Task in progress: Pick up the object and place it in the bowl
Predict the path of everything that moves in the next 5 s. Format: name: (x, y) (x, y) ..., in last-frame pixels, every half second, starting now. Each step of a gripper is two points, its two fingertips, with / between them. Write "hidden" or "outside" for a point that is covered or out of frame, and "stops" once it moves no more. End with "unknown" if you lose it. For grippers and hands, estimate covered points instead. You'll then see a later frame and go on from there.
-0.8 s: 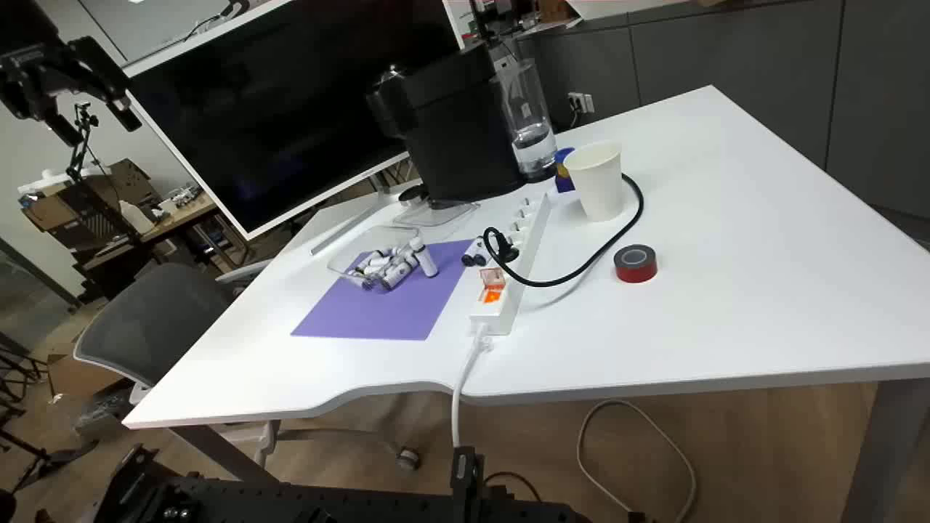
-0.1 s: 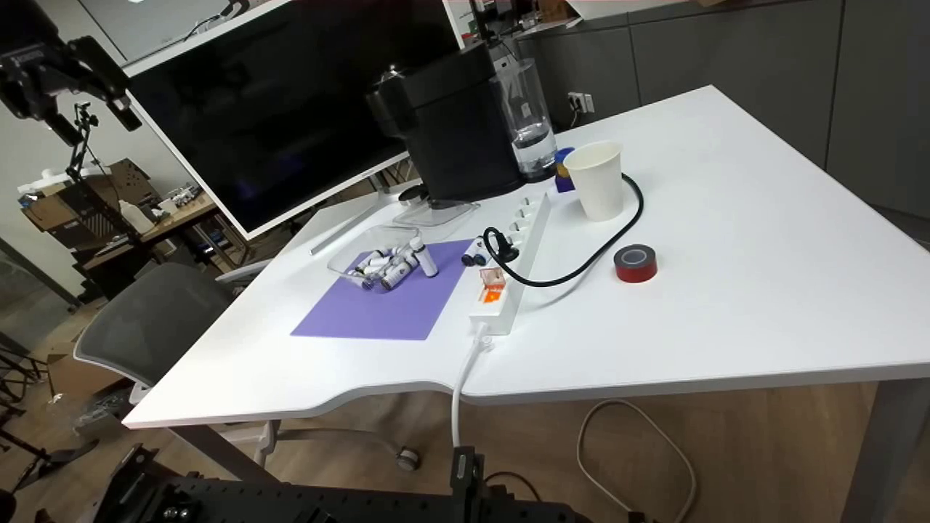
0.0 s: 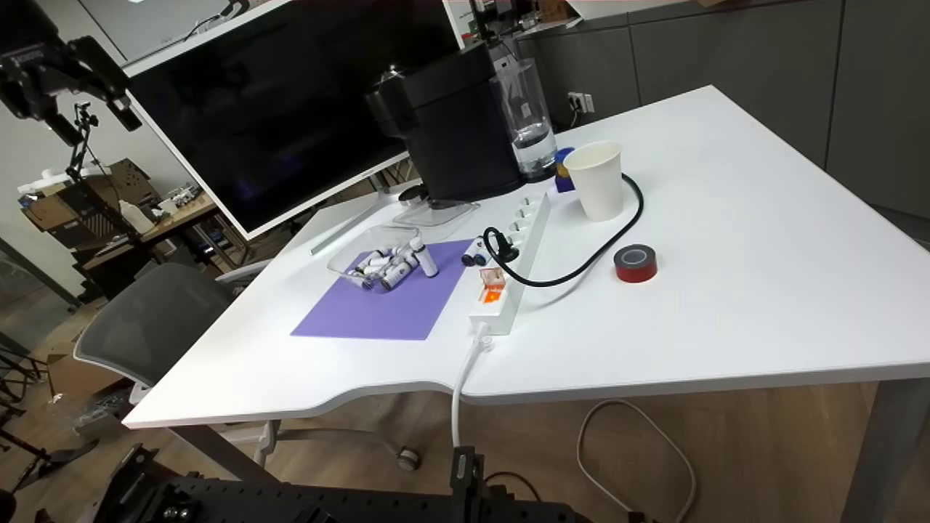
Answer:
black robot gripper: (76, 142)/(134, 126) (141, 131)/(198, 105) (213, 131)/(271, 97) (291, 159)/(351, 122) (323, 172)/(379, 135) (355, 185)/(407, 149) (382, 211)/(429, 182) (394, 231)/(439, 206) (400, 244)/(438, 224) (408, 248)/(429, 238) (401, 245)/(415, 238)

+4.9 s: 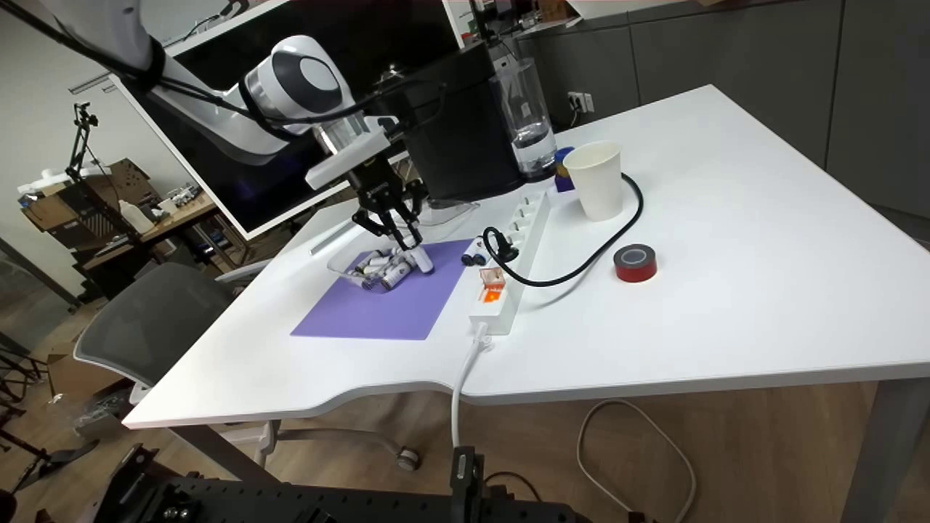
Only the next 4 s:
small white bottle: (418, 254) (387, 229) (377, 224) (377, 229) (378, 234) (373, 244) (366, 256) (361, 263) (360, 263)
black robot gripper: (405, 248)/(420, 241) (373, 223)/(386, 215) (363, 218)/(376, 210) (363, 223)/(377, 215) (364, 228)/(378, 219) (360, 238)/(373, 230) (351, 249)/(368, 240) (338, 250)/(370, 233) (330, 245)/(375, 222)

